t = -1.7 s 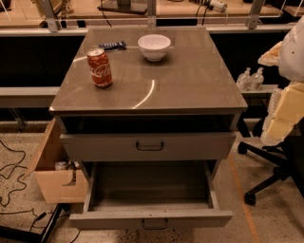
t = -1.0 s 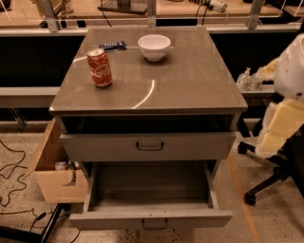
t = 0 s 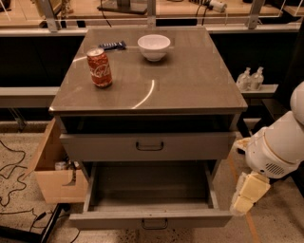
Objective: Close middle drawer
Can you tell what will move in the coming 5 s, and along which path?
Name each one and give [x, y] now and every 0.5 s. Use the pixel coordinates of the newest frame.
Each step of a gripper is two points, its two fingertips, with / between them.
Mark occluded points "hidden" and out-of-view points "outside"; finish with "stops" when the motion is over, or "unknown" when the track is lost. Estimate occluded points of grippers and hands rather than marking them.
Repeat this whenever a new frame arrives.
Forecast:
robot gripper: [235, 144]/[236, 212] [228, 155]/[231, 219] [221, 167]/[226, 225] [212, 189]/[214, 234] [203, 212]/[203, 241] [196, 231]/[198, 240] [196, 233]/[199, 237] [195, 233]/[198, 237] [192, 233]/[195, 237] [190, 232]/[193, 236] [190, 228]/[192, 232]

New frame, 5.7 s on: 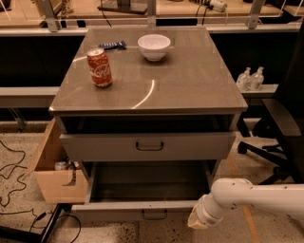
gray drawer with black handle: [151, 191] [151, 187] [151, 183] [151, 178] [151, 174] [151, 172] [151, 171] [151, 171] [151, 171] [150, 169] [150, 168]
robot gripper: [189, 222]/[190, 225] [189, 213]/[190, 217] [189, 204]/[190, 208] [189, 196]/[191, 199] [189, 189]/[190, 193] [189, 186]/[190, 190] [191, 186]/[193, 189] [194, 188]/[196, 192] [194, 187]/[196, 191] [193, 184]/[194, 188] [196, 187]/[198, 191]

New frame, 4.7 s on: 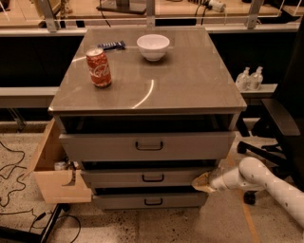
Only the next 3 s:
robot gripper: [192, 183]/[194, 187] [198, 190]/[200, 193] [204, 196]/[206, 200] [223, 203]/[224, 206] [231, 199]/[233, 203] [238, 193]/[240, 197] [247, 185]/[249, 189]

